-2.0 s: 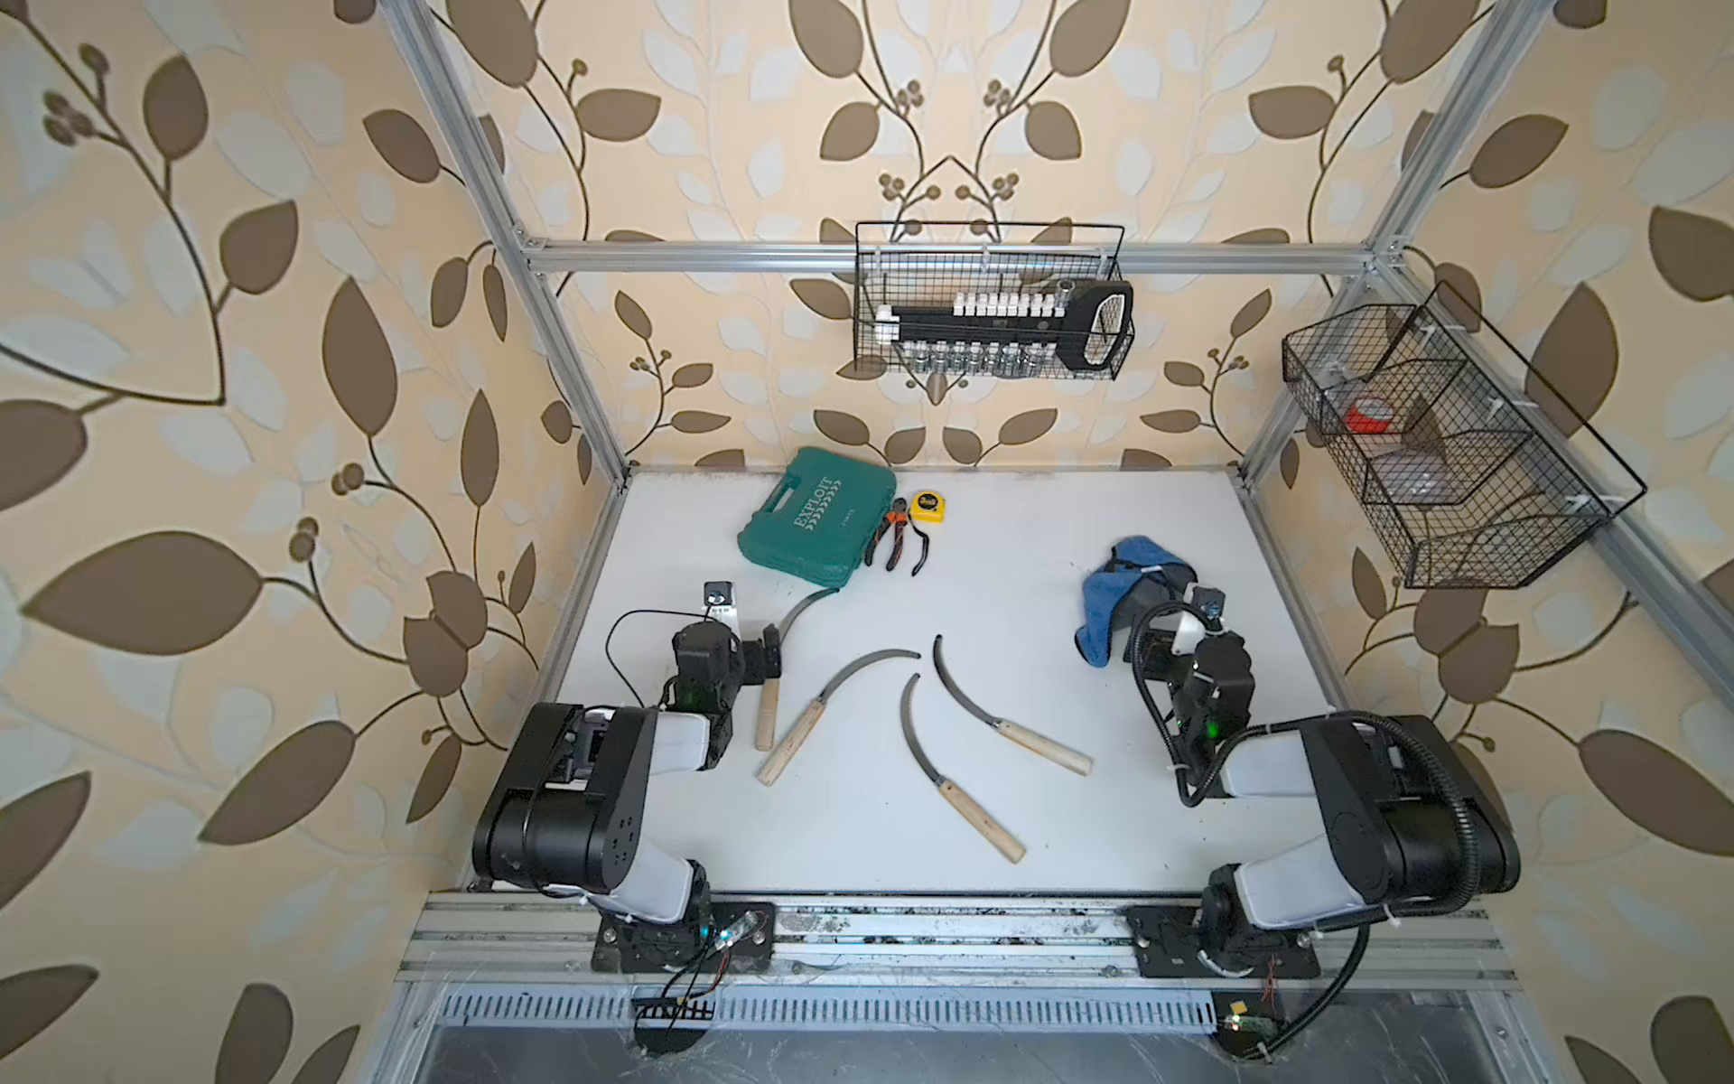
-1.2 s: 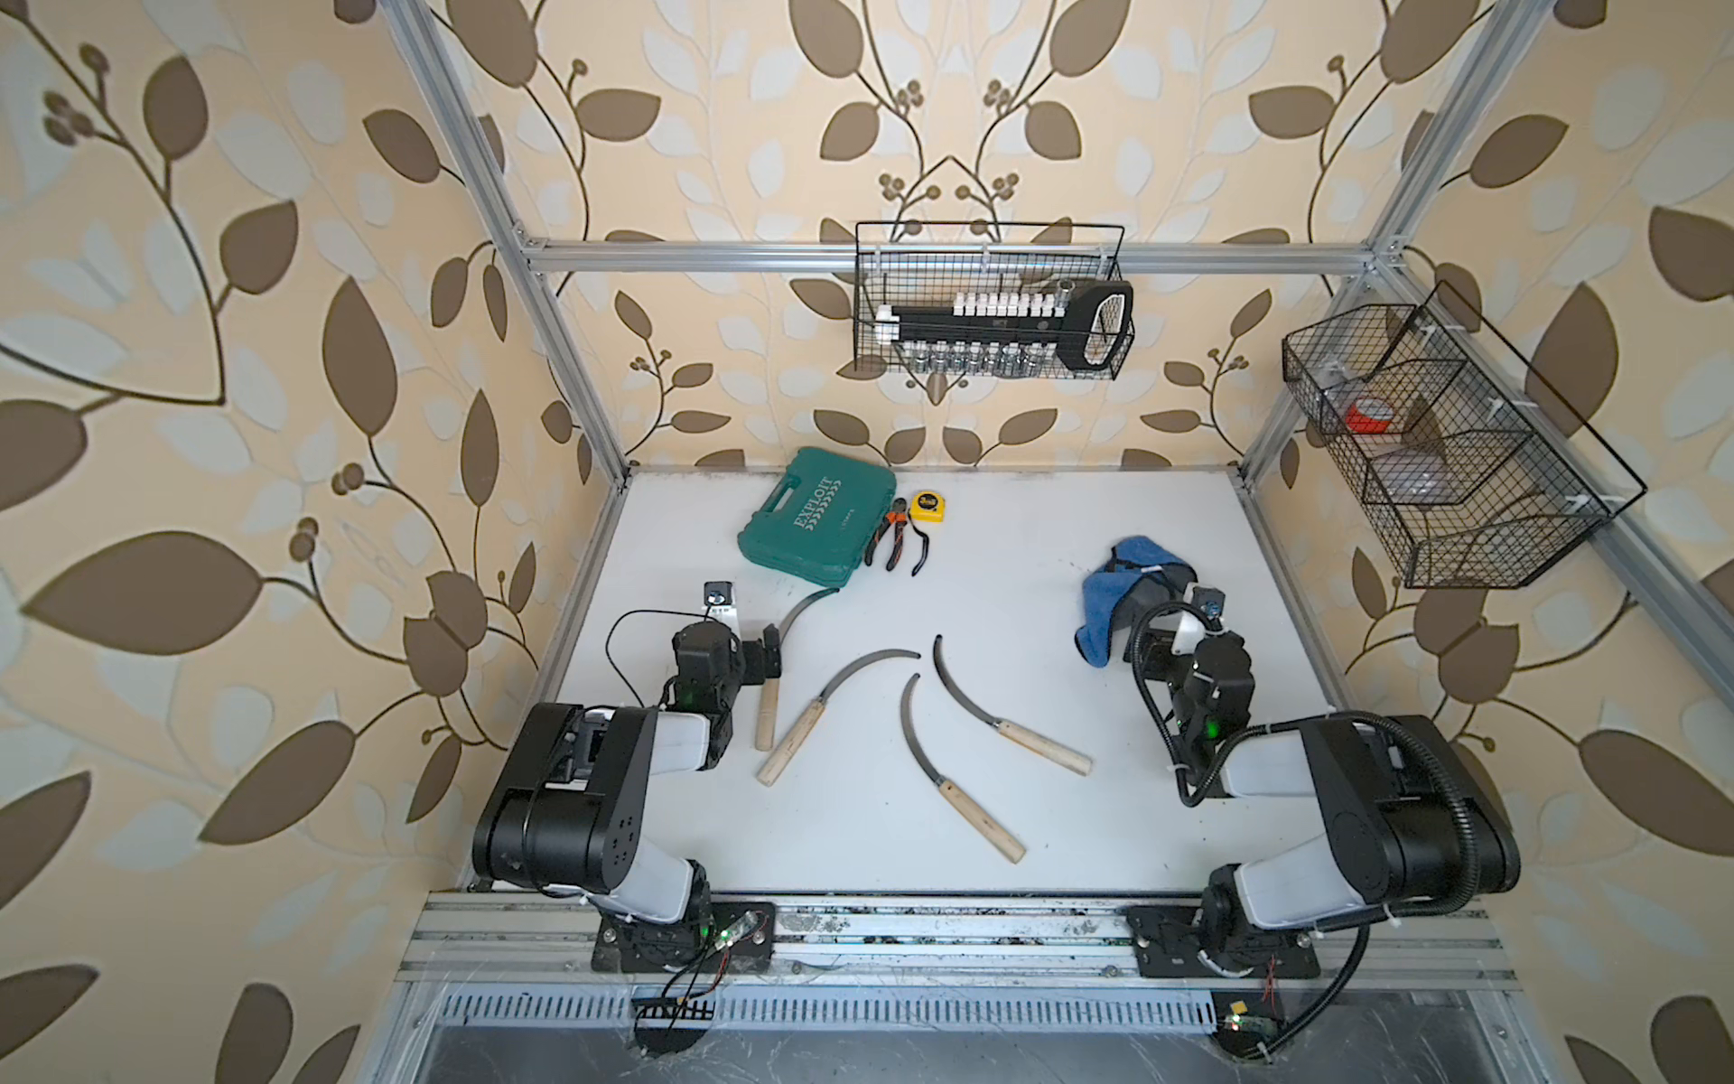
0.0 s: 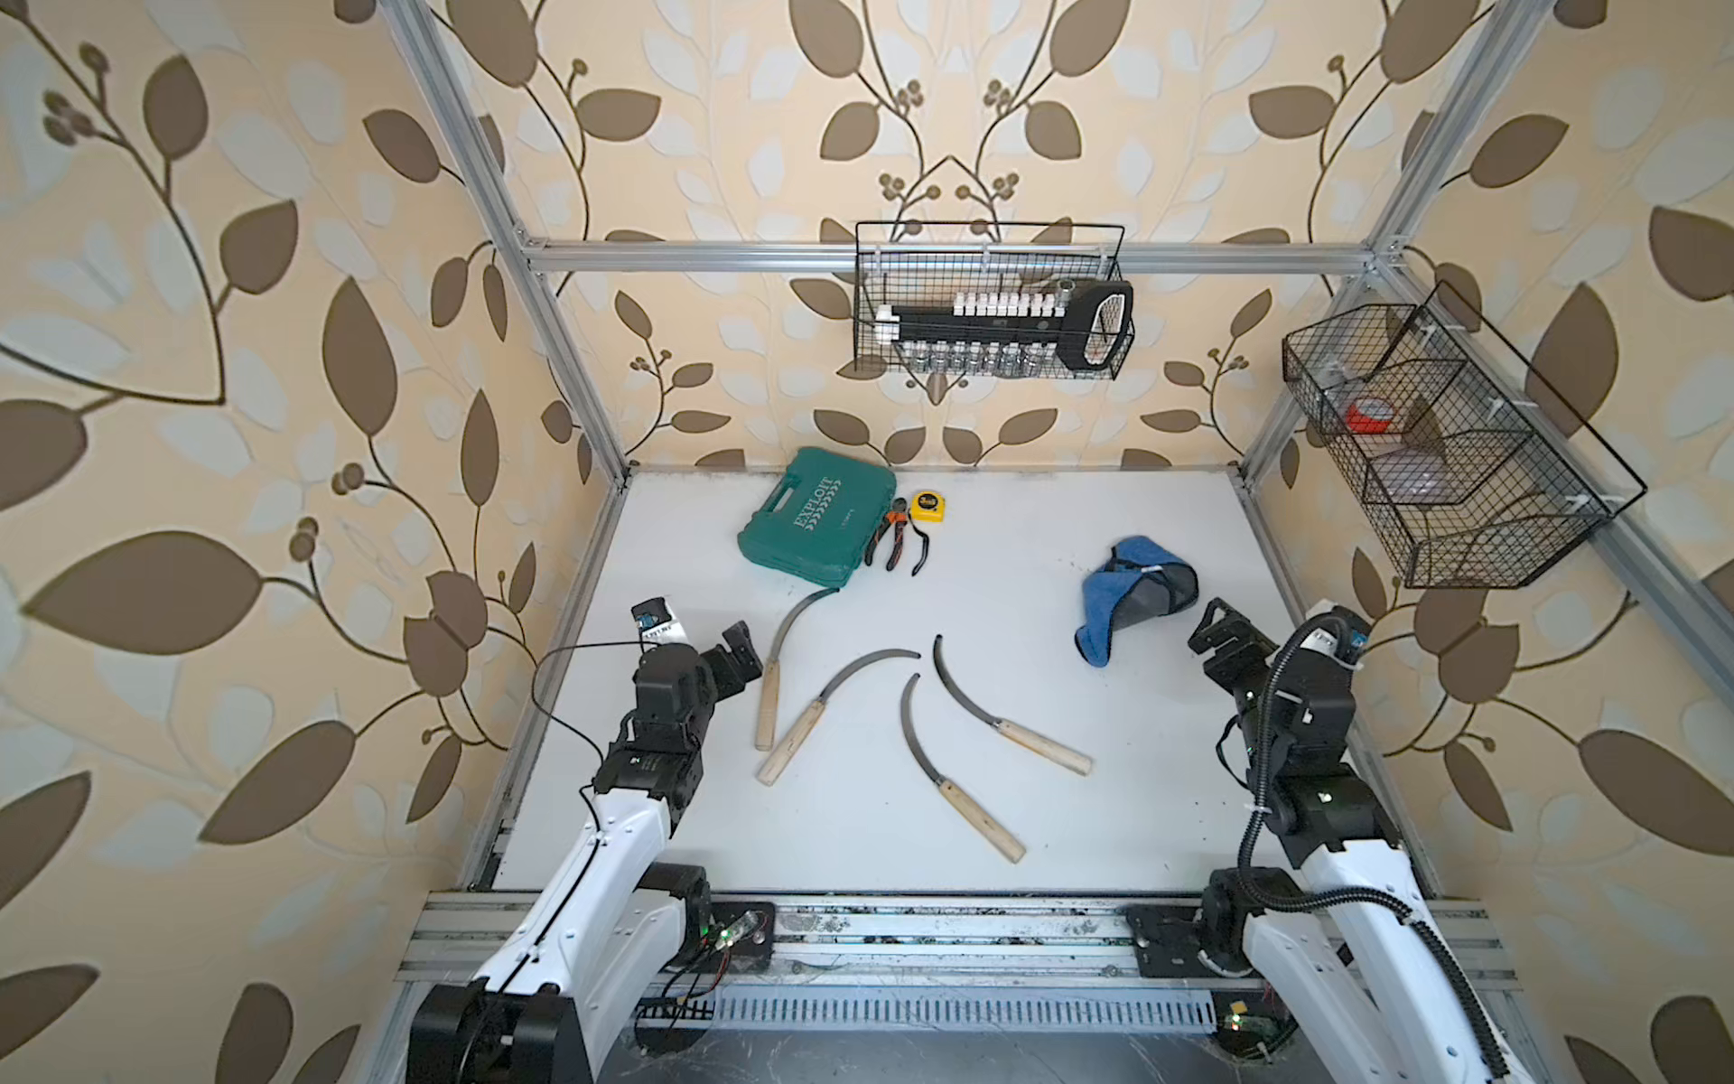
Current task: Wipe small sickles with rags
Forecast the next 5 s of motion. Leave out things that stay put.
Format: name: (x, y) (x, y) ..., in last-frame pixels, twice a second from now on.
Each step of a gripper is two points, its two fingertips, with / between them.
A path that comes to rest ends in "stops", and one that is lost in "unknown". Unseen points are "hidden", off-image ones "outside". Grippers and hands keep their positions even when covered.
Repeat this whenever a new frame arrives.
robot's right gripper: (1216, 603)/(1270, 648) (1170, 555)/(1221, 598) (1131, 567)/(1180, 595) (1121, 584)/(1122, 585) (1137, 566)/(1138, 567) (1138, 599)/(1168, 618) (1095, 548)/(1160, 570) (1089, 580)/(1152, 597) (1090, 600)/(1148, 620) (1126, 583)/(1181, 612) (1140, 574)/(1177, 595)

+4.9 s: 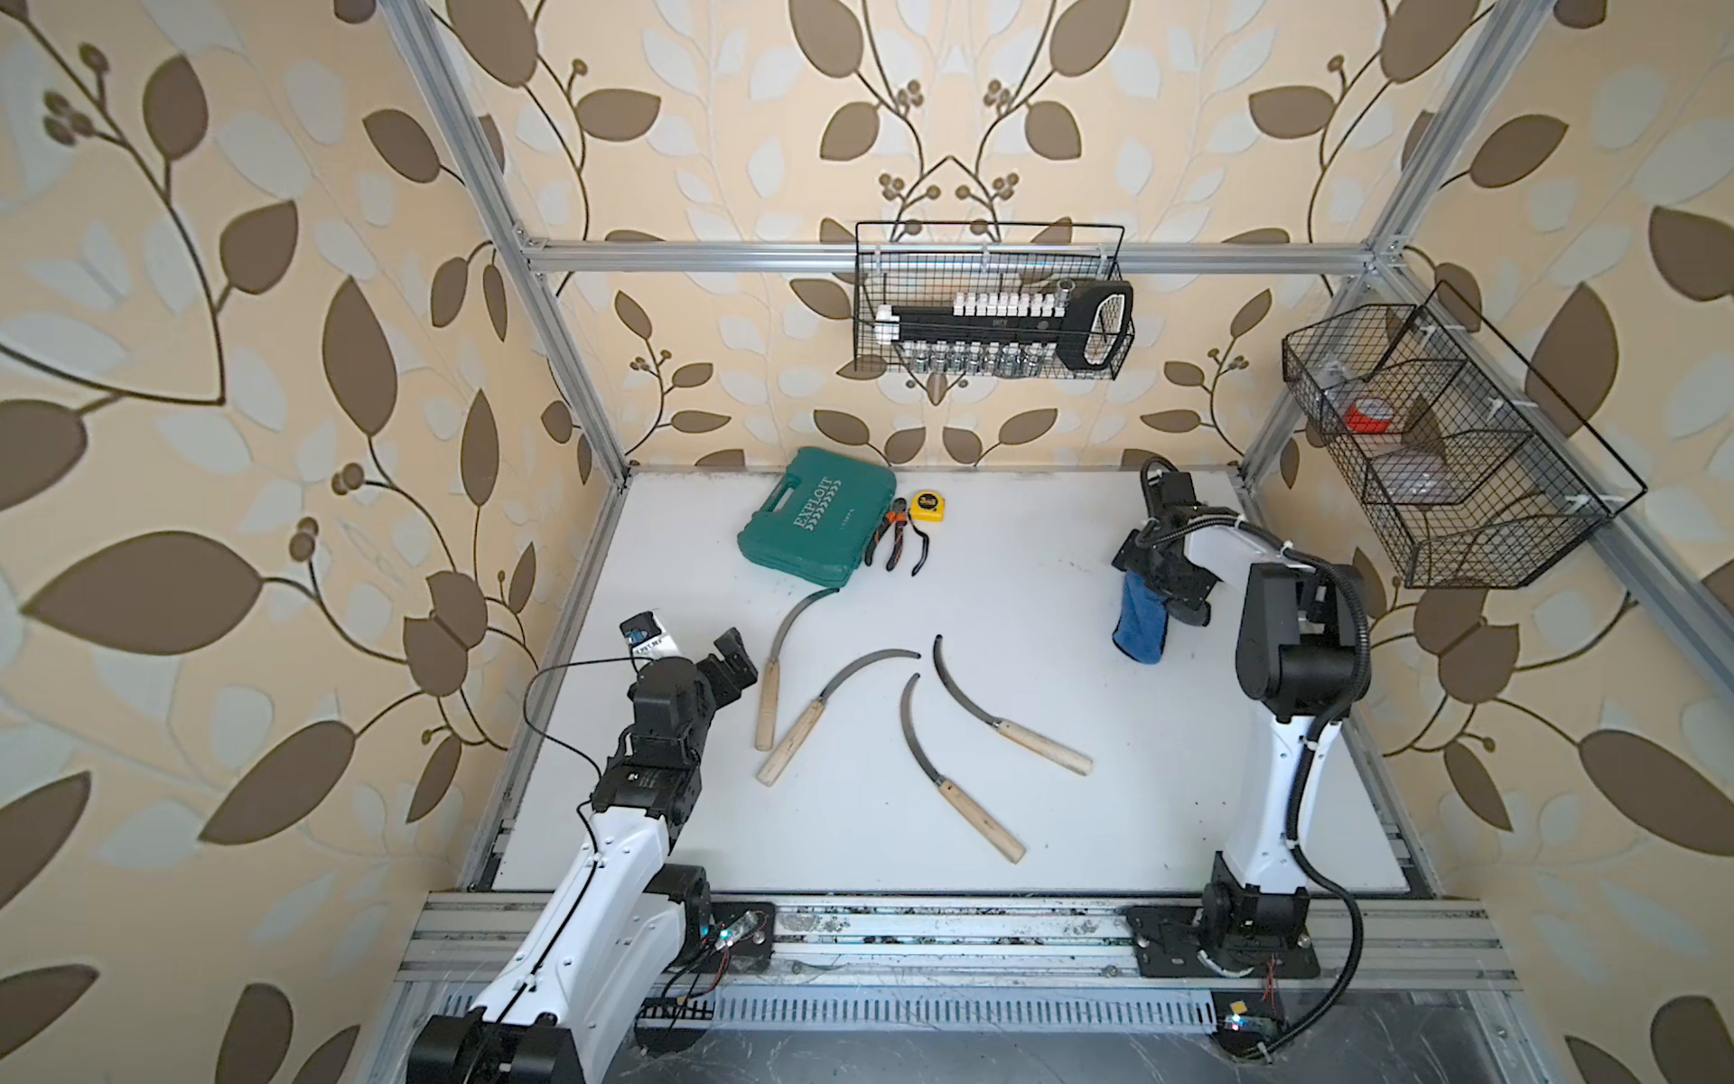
blue rag: (1152, 599) (1135, 607) (1089, 604) (1078, 640) (1149, 653) (1151, 663) stops
small sickle with wooden handle: (778, 669) (778, 669) (778, 669) (778, 669) (778, 669) (778, 669) (778, 669) (776, 669) (770, 669) (744, 664) (782, 616)
robot's left gripper: (672, 666)/(733, 634) (670, 666)/(730, 634) (656, 673)/(713, 628) (685, 699)/(741, 657) (724, 738)/(774, 703) (737, 756)/(781, 730) (752, 743)/(787, 727) (756, 746)/(778, 736) (760, 745)/(786, 734) (752, 746)/(767, 739) (752, 699)/(768, 692)
robot's right gripper: (1134, 569)/(1184, 599) (1136, 581)/(1138, 583) (1080, 581)/(1083, 582) (1064, 625)/(1066, 625) (1139, 636)/(1142, 637) (1145, 648)/(1148, 649) stops

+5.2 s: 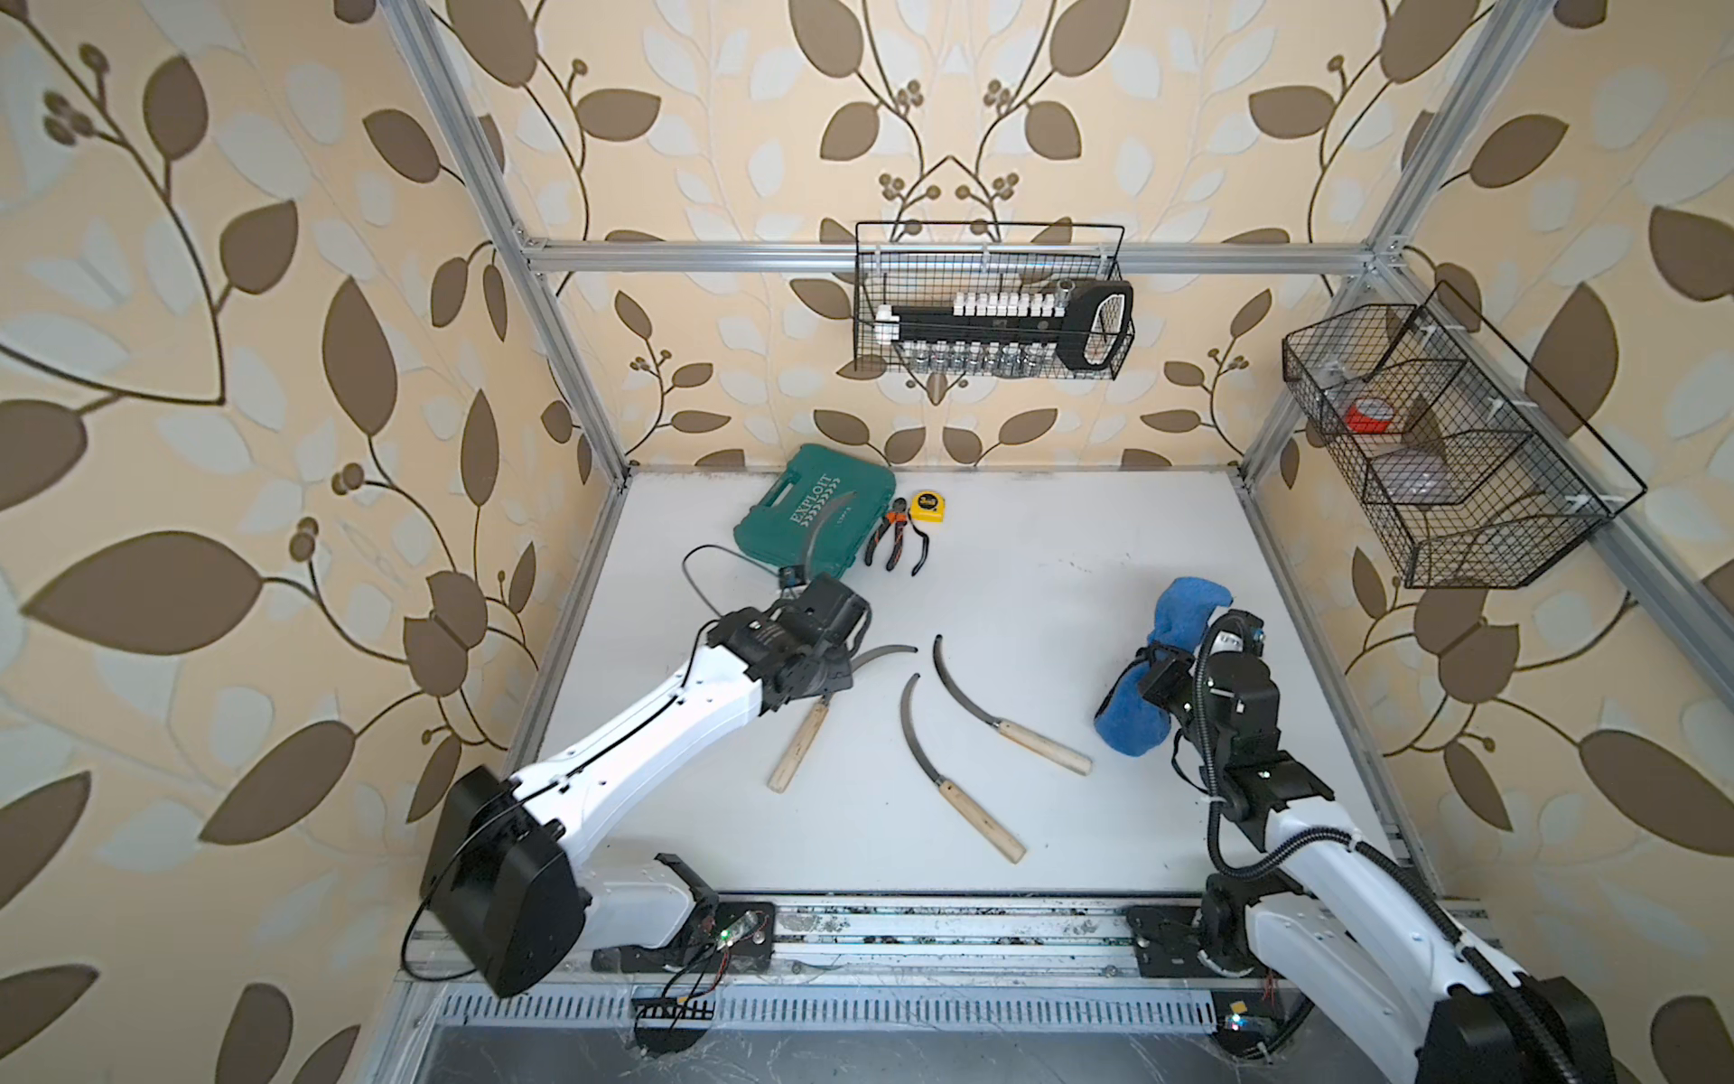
blue rag: (1162, 667) (1187, 687) (1189, 693) (1189, 691) (1182, 691) (1114, 635) (1053, 611) (1015, 628) (999, 641) (998, 654) (1000, 661)
small sickle with wooden handle: (818, 585) (970, 592) (1013, 595) (1012, 605) (1003, 616) (1000, 622) (997, 626) (993, 630) stops
robot's left gripper: (807, 669)/(824, 666) (955, 645)/(969, 650) (977, 650)/(989, 657) (970, 658)/(988, 670) (971, 662)/(981, 669) (946, 668)/(957, 676) (954, 688)/(965, 697) (957, 668)/(968, 677) (950, 663)/(962, 672) stops
robot's right gripper: (1156, 647)/(1159, 649) (1184, 662)/(1187, 664) (1183, 674)/(1186, 676) (1183, 671)/(1187, 673) (1182, 670)/(1185, 672) (1091, 620)/(1094, 620) (1027, 587)/(1031, 587) (994, 611)/(998, 611) (965, 641)/(968, 640) (1001, 629)/(1004, 629) (968, 645)/(971, 644)

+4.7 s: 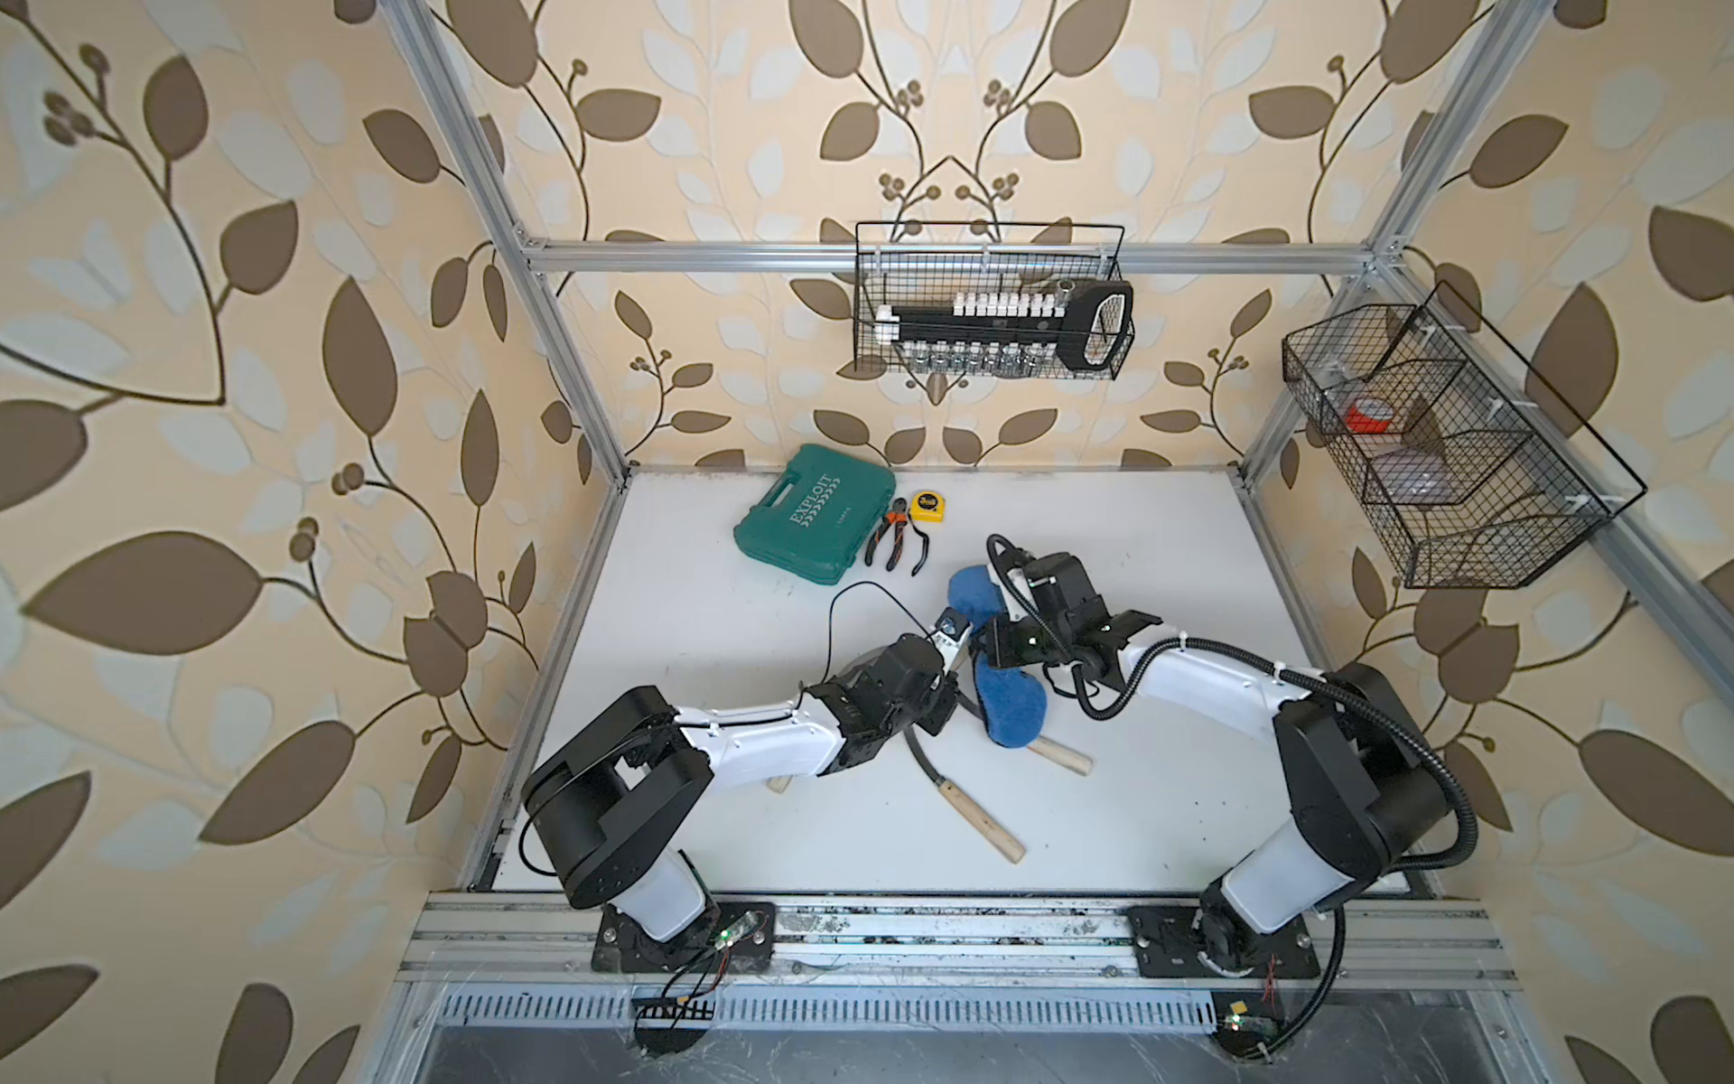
blue rag: (997, 659) (1002, 663) (974, 669) (970, 667) (992, 653) (995, 657) (1049, 642) (1130, 637) (1108, 618) (1070, 623) (1024, 623)
robot's right gripper: (976, 639)/(979, 638) (988, 637)/(991, 637) (950, 650)/(953, 650) (962, 638)/(965, 638) (974, 630)/(977, 629) (948, 640)/(951, 639) (1040, 605)/(1043, 605) (1136, 601)/(1140, 602) (1108, 581)/(1112, 583) (1063, 587)/(1066, 587) (1002, 594)/(1005, 594)

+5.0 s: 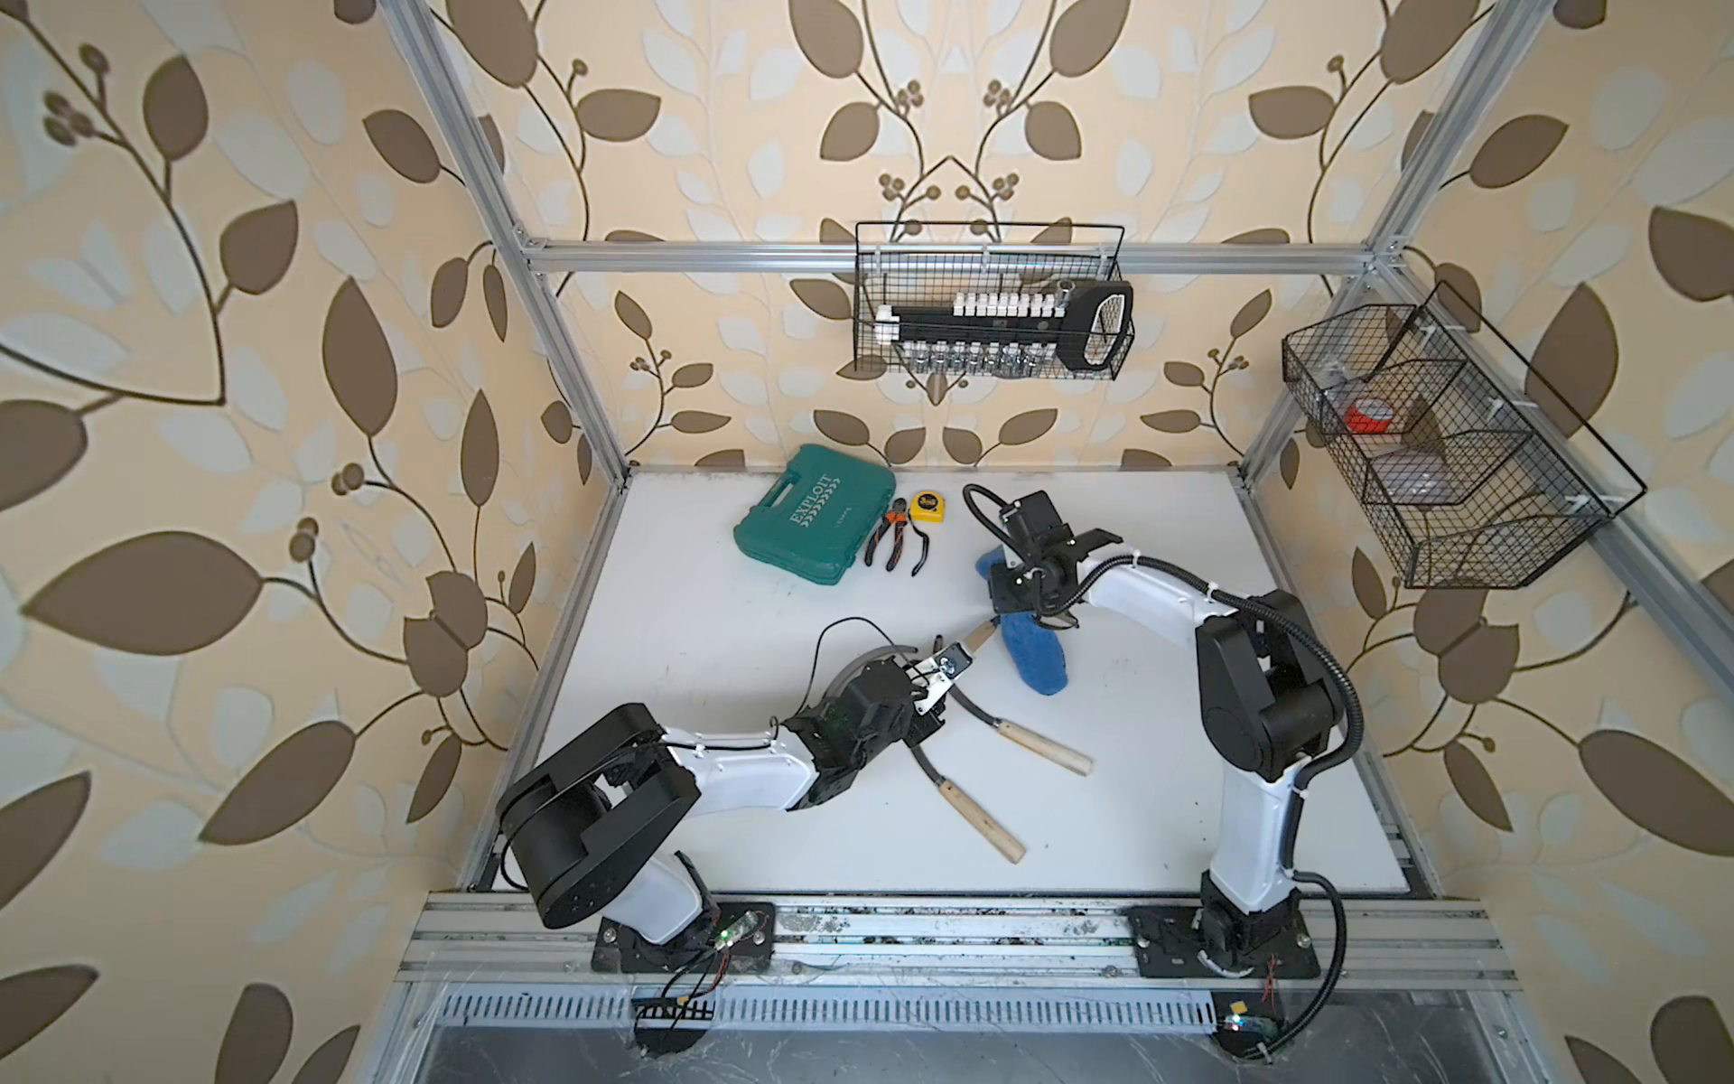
blue rag: (1024, 623) (1040, 618) (1059, 631) (1050, 626) (1038, 627) (1035, 629) (1041, 634) (1002, 637) (1070, 648) (1057, 676) (1020, 689)
small sickle with wooden handle: (992, 634) (992, 634) (992, 634) (992, 636) (992, 635) (992, 636) (992, 637) (984, 629) (967, 618) (954, 606) (951, 601)
robot's left gripper: (938, 666)/(946, 677) (937, 664)/(946, 675) (937, 664)/(946, 675) (933, 667)/(942, 678) (937, 667)/(946, 679) (935, 668)/(944, 680) (937, 668)/(946, 679) (932, 664)/(941, 676) (920, 651)/(931, 660) (914, 630)/(927, 634) (904, 645)/(917, 648)
robot's right gripper: (1002, 594)/(1005, 594) (1036, 589)/(1039, 590) (1051, 600)/(1054, 600) (999, 599)/(1003, 599) (1065, 608)/(1069, 608) (999, 600)/(1003, 599) (1077, 612)/(1080, 612) (994, 601)/(997, 600) (1064, 614)/(1068, 614) (1088, 645)/(1092, 645) (989, 665)/(993, 665)

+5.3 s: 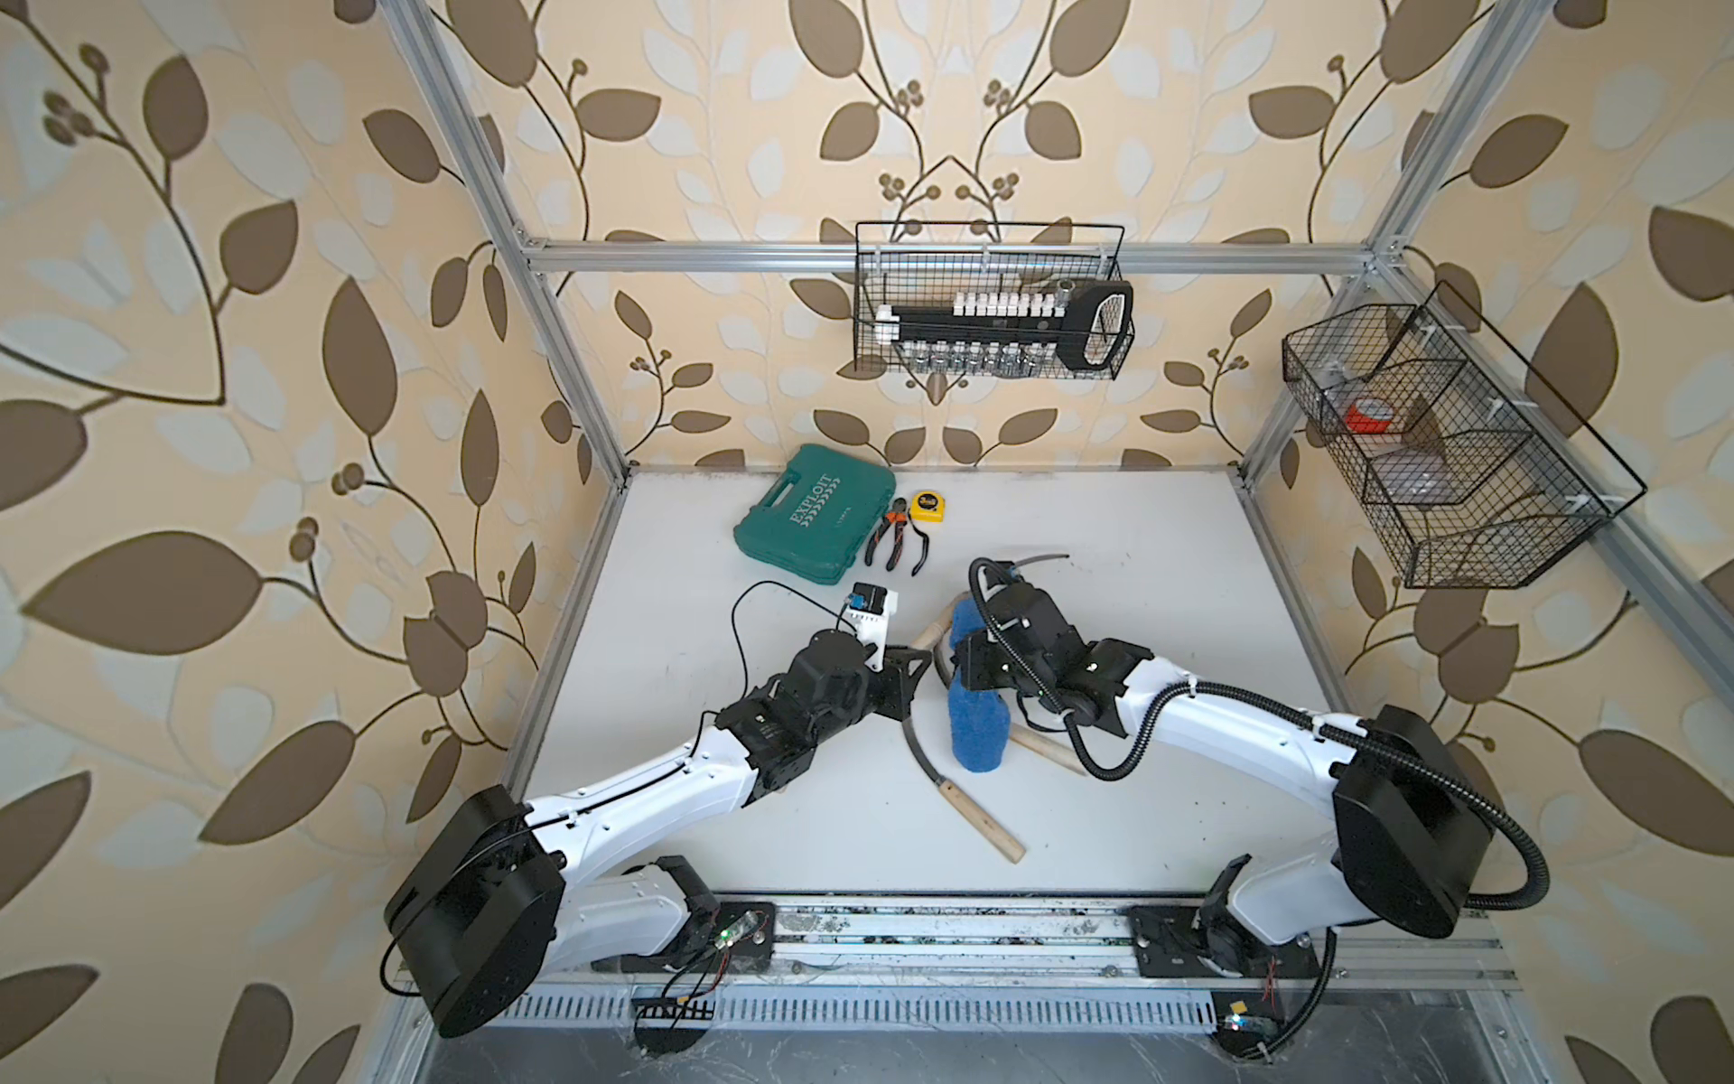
blue rag: (978, 683) (984, 645) (977, 640) (978, 637) (965, 663) (910, 682) (904, 666) (910, 657) (937, 649) (968, 622) (969, 592)
small sickle with wooden handle: (959, 604) (967, 572) (958, 565) (945, 550) (903, 530) (862, 528) (857, 527) (862, 527) (906, 537) (948, 545) (946, 545)
robot's left gripper: (915, 654)/(928, 657) (935, 664)/(946, 668) (953, 675)/(963, 678) (943, 650)/(950, 650) (899, 625)/(905, 622) (871, 623)/(877, 621) (866, 619)/(872, 617) (866, 622)/(872, 619) (906, 638)/(914, 639) (923, 644)/(933, 646) (927, 645)/(938, 647)
robot's right gripper: (961, 647)/(965, 647) (969, 612)/(972, 612) (957, 606)/(960, 606) (964, 601)/(967, 601) (951, 618)/(955, 618) (873, 654)/(876, 653) (866, 650)/(869, 649) (869, 627)/(871, 627) (945, 596)/(947, 597) (938, 596)/(940, 597) (954, 550)/(956, 550)

